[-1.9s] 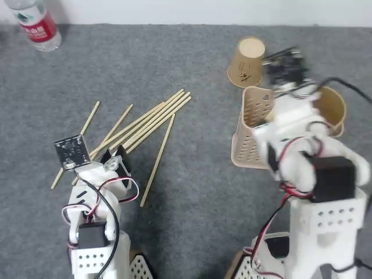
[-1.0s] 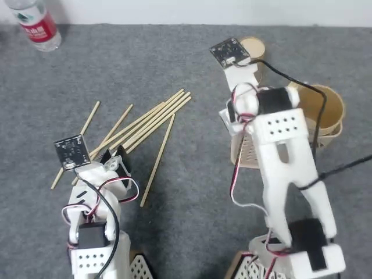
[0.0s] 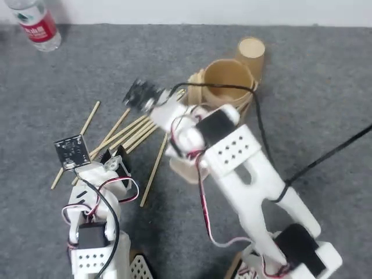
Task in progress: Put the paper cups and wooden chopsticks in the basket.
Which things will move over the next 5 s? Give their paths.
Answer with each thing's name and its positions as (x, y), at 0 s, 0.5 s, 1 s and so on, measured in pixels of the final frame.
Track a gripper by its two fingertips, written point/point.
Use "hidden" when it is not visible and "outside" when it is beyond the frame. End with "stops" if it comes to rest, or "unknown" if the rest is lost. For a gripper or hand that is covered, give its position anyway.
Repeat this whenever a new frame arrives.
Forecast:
beige plastic basket: (214, 129) (205, 138) stops
stack of brown paper cups: (228, 89) (220, 100) stops
bundle of wooden chopsticks: (194, 113) (189, 126) stops
brown paper cup: (247, 63) (247, 63) (247, 63) (247, 63) (247, 63) (248, 65) (261, 84) (265, 92) (266, 92) (258, 105) (249, 115)
right gripper: (196, 139)/(204, 130) (189, 144)/(203, 130) (235, 108)/(254, 92) (278, 87)/(298, 74) (260, 77)/(277, 65) (253, 76)/(266, 67) (285, 92)/(301, 81) (281, 89)/(298, 77) (271, 84)/(288, 74) (272, 108)/(285, 100) (261, 107)/(274, 99)

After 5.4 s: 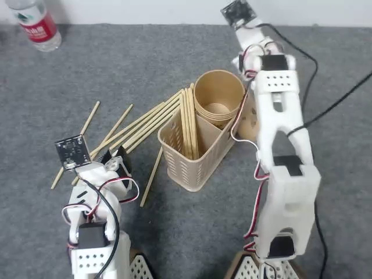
beige plastic basket: (203, 139) (201, 141) (201, 142) (202, 141) (202, 141) (202, 141) (200, 143) (197, 144) (201, 143) stops
stack of brown paper cups: (219, 101) (216, 103) (217, 104) (218, 104) (219, 104) (219, 104) (217, 105) (212, 107) (219, 107) stops
bundle of wooden chopsticks: (189, 127) (187, 130) (187, 130) (188, 130) (188, 130) (188, 130) (186, 131) (182, 135) (187, 133) stops
brown paper cup: (247, 116) (251, 115) (262, 124) (275, 136) (277, 138) (274, 149) (264, 178) (265, 190) (279, 204) (283, 209) (283, 210)
right gripper: (248, 84)/(263, 76) (245, 93)/(257, 85) (273, 103)/(286, 95) (310, 112)/(322, 104) (302, 115)/(316, 108) (283, 127)/(296, 120) (265, 155)/(279, 150) (266, 173)/(281, 167) (292, 199)/(307, 193) (295, 212)/(315, 203) (287, 219)/(314, 205)

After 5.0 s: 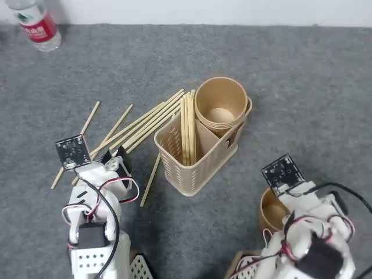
brown paper cup: (283, 210) (282, 209) (276, 210) (269, 174) (262, 138) (257, 115) (255, 99) (253, 95) (251, 101) (248, 103) (236, 105)
right gripper: (287, 219)/(314, 205) (281, 213)/(306, 203) (287, 213)/(296, 208) (285, 171)/(295, 165) (283, 129)/(293, 122) (279, 105)/(290, 98) (273, 94)/(284, 87) (270, 89)/(281, 82) (270, 92)/(281, 85) (267, 94)/(277, 87) (254, 98)/(264, 91)

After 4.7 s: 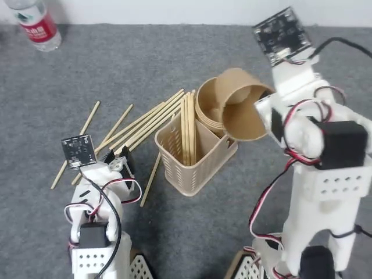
brown paper cup: (245, 105) (230, 105) (228, 104) (221, 102) stops
left gripper: (113, 150)/(126, 146) (113, 150)/(126, 146) (113, 150)/(126, 146) (113, 151)/(126, 147) (113, 152)/(127, 149) (111, 159)/(130, 156) (88, 157)/(113, 155) (52, 143)/(77, 139) (58, 141)/(78, 144) (63, 139)/(78, 148) (76, 139)/(82, 144)
right gripper: (263, 95)/(273, 88) (248, 101)/(259, 94) (242, 94)/(257, 76) (243, 86)/(250, 65) (294, 128)/(314, 121) (282, 158)/(296, 157) (281, 160)/(294, 160) stops

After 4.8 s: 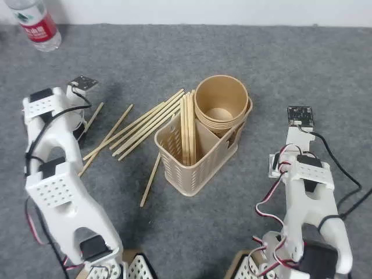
wooden chopstick: (76, 144) (78, 145) (77, 100) (126, 84) (176, 67) (180, 111) (180, 133) stops
left gripper: (74, 139)/(80, 144) (79, 139)/(84, 144) (72, 105)/(78, 108) (122, 92)/(129, 93) (173, 78)/(180, 78) (170, 109)/(182, 111) (136, 115)/(165, 121) (101, 126)/(123, 132) (106, 128)/(122, 134) (112, 129)/(121, 136) (114, 126)/(119, 134)

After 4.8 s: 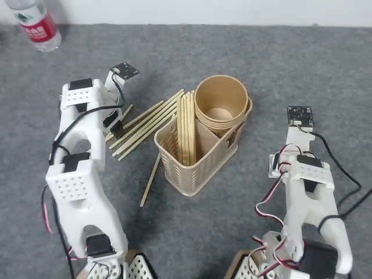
wooden chopstick: (123, 128) (121, 118) (119, 108) (122, 95) (147, 74) (147, 80) (161, 95) (177, 113) (180, 135) stops
left gripper: (115, 130)/(120, 138) (113, 121)/(118, 129) (111, 112)/(116, 121) (113, 104)/(119, 112) (137, 99)/(146, 100) (150, 96)/(159, 94) (163, 109)/(177, 112) (167, 121)/(188, 130) (132, 120)/(159, 123) (100, 124)/(122, 124) (100, 126)/(118, 131)

